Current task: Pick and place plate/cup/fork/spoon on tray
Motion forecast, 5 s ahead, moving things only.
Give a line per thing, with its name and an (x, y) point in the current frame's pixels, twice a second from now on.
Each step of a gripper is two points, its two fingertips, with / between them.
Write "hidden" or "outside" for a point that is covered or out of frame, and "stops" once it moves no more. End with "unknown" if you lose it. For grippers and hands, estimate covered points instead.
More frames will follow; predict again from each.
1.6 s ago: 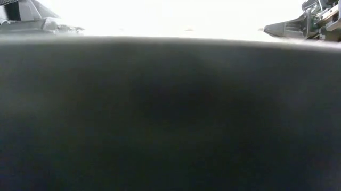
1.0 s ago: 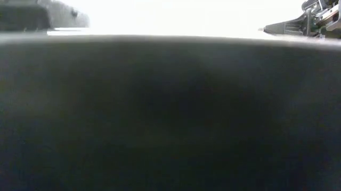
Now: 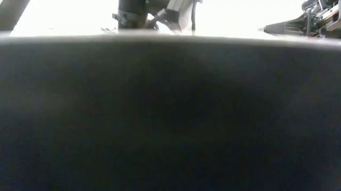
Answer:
left gripper: (165, 50)/(144, 50) (157, 54)/(138, 54) (150, 58)/(133, 58) (144, 64)/(129, 64) (142, 68)/(129, 68) (137, 68)/(133, 68) (137, 68)/(133, 68) (139, 65)/(134, 65) (139, 62)/(134, 62) (139, 60)/(134, 60) (141, 60)/(132, 60)

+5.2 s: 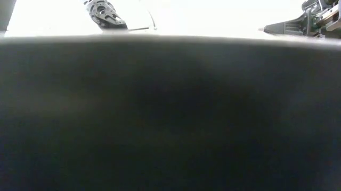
left gripper: (144, 60)/(130, 60) (145, 57)/(130, 57) (117, 48)/(99, 48) (76, 46)/(56, 46) (35, 45)/(13, 45) (29, 44)/(10, 44) (24, 42)/(7, 42) (22, 42)/(6, 42) (24, 42)/(8, 42) (88, 22)/(79, 23) (134, 6)/(131, 8)

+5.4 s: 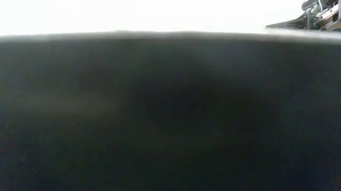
left gripper: outside (143, 23)/(140, 24) (140, 41)/(137, 42) (126, 48)/(122, 49) (107, 49)/(103, 50) (96, 52)/(92, 53) (92, 52)/(89, 53) (90, 52)/(87, 53) (89, 52)/(85, 53) (88, 50)/(85, 51) (89, 48)/(85, 49)
right gripper: (265, 29)/(260, 30) (266, 30)/(263, 30) (277, 45)/(273, 45) (288, 54)/(285, 54) (288, 57)/(284, 57) (284, 55)/(281, 55) (281, 49)/(277, 49) (280, 44)/(276, 44) (279, 40)/(275, 40) stops

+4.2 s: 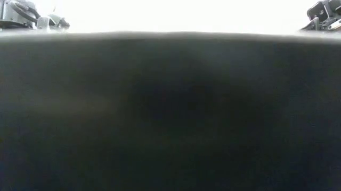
left gripper: (88, 52)/(84, 53) (89, 49)/(85, 50) (89, 47)/(85, 48) stops

